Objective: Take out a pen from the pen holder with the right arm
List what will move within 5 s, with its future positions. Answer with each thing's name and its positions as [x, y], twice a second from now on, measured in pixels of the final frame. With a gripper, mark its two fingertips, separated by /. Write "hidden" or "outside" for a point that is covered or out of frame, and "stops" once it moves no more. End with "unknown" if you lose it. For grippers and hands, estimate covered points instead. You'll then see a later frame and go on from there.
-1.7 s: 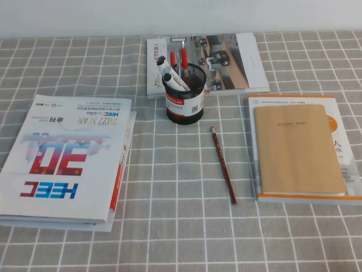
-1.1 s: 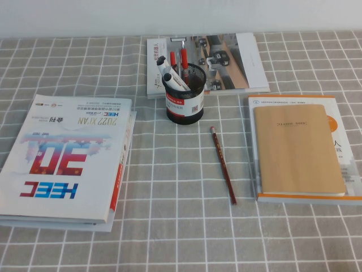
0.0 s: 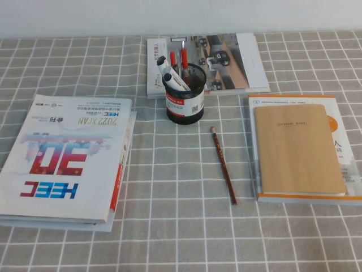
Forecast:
black robot gripper: outside outside outside [256, 137]/[258, 110] [185, 126]/[194, 100] [163, 112]/[183, 95] [164, 96]/[183, 83] [164, 92]/[181, 81] [165, 90]/[179, 80] [167, 87]/[177, 80] [168, 82]/[176, 77]

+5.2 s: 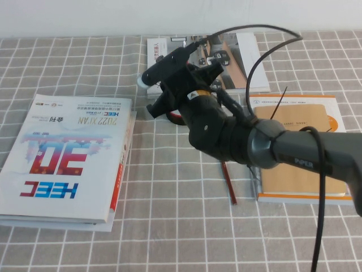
white marker with black cap: hidden hidden [183, 32] [219, 44] [227, 87] [235, 130] [242, 165] [242, 163] [240, 161] [237, 161] [237, 161]
black robot gripper: [168, 80]/[176, 74] [167, 59]/[175, 53] [175, 15]/[184, 11] [209, 24]/[219, 20] [216, 64]/[227, 60] [222, 104]/[235, 101] [228, 137]/[242, 134] [228, 139]/[242, 136] [227, 141]/[241, 138] [223, 140]/[240, 138] [231, 134]/[251, 131]

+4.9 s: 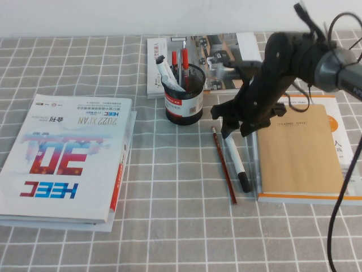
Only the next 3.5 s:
black robot gripper: [225, 136]/[245, 134] [257, 124]/[276, 120] outside outside outside outside outside outside

